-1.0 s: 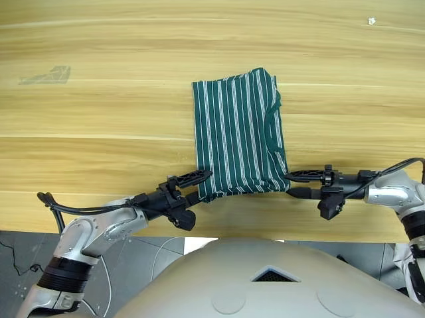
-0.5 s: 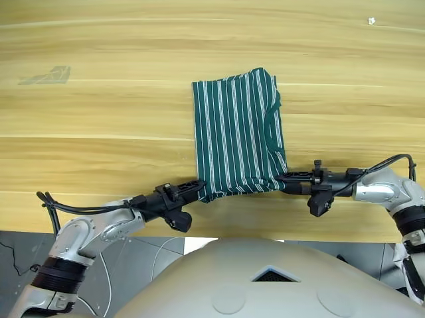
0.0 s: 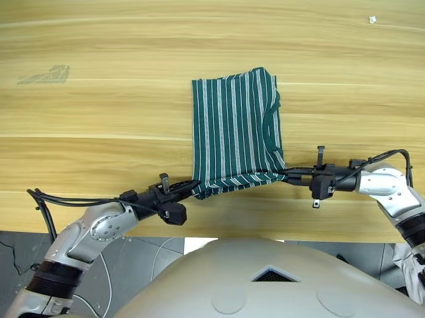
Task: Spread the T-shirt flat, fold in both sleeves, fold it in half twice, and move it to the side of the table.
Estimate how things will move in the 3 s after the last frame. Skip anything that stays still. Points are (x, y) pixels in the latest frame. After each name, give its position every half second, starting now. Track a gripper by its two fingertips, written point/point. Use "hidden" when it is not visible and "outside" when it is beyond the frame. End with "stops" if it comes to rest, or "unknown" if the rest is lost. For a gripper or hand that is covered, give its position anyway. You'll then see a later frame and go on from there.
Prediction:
green striped T-shirt: (237, 133) (246, 185) (244, 170) (243, 146) (240, 144) (257, 134) (282, 119)
left gripper: (201, 182)/(199, 185) (191, 232)/(190, 237) (191, 158)/(191, 162) (198, 115)/(198, 118) (166, 82)/(182, 92) (137, 66)/(163, 72) (135, 72)/(161, 77)
right gripper: (278, 172)/(279, 178) (311, 212)/(309, 218) (298, 160)/(298, 164) (289, 121)/(289, 125) (276, 100)/(271, 112) (255, 108)/(252, 118) (280, 105)/(277, 109)

